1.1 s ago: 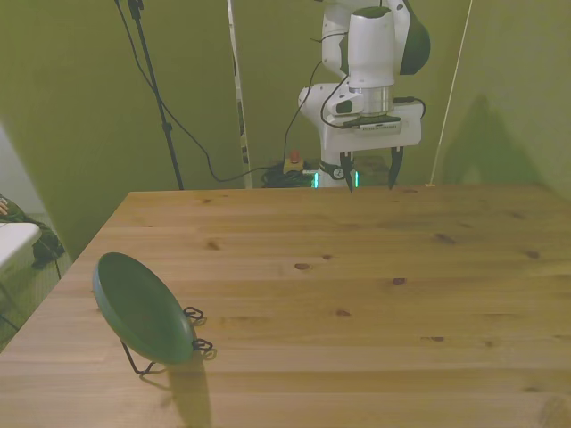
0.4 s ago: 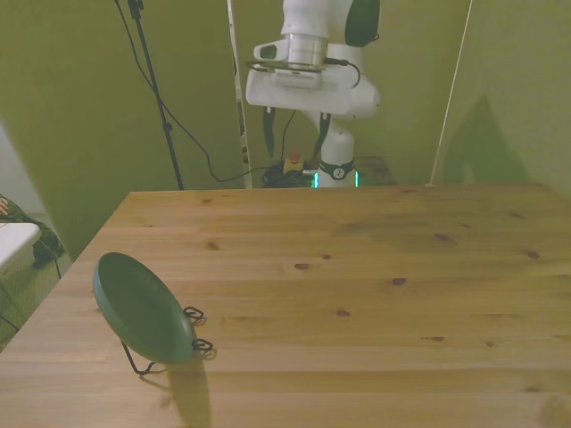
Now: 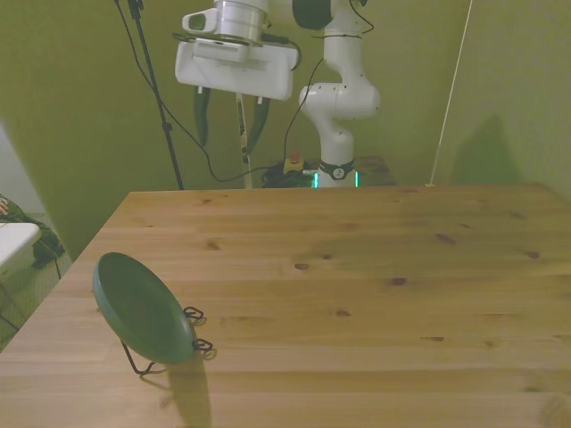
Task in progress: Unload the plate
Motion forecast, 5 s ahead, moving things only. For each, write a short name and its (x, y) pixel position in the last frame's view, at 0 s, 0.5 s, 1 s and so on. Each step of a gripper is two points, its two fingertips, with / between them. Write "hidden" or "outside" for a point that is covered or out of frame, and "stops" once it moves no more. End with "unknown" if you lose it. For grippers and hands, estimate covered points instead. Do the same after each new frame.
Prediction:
green plate: (144, 309) (144, 309) (144, 309) (144, 309) (144, 309) (144, 309) (143, 309) (140, 309) (141, 305) (193, 251) (377, 233)
black wire plate stand: (156, 333) (156, 333) (156, 333) (156, 333) (156, 333) (156, 333) (156, 333) (154, 334) (150, 343) stops
gripper: (207, 142)/(248, 150) (138, 159)/(184, 171) (120, 191)/(167, 206) (88, 224)/(140, 243) (71, 251)/(125, 271) (67, 259)/(121, 278) (73, 265)/(114, 279) (88, 273)/(104, 278) (89, 267)/(89, 268) (135, 205)/(135, 205) (303, 203)/(303, 203)

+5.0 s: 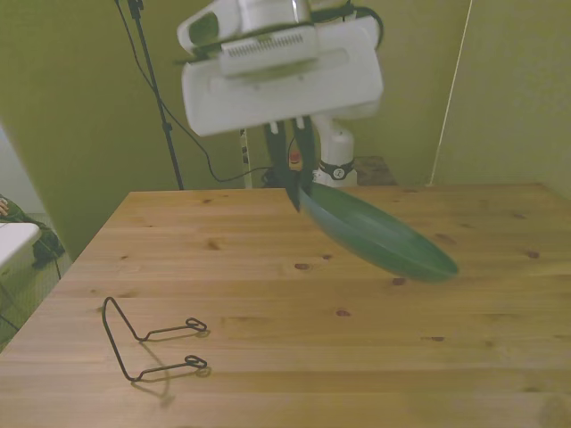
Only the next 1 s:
green plate: (377, 233) (375, 267) (373, 294)
gripper: (303, 203)/(303, 203) (325, 286)/(325, 286) (320, 280)/(320, 280)

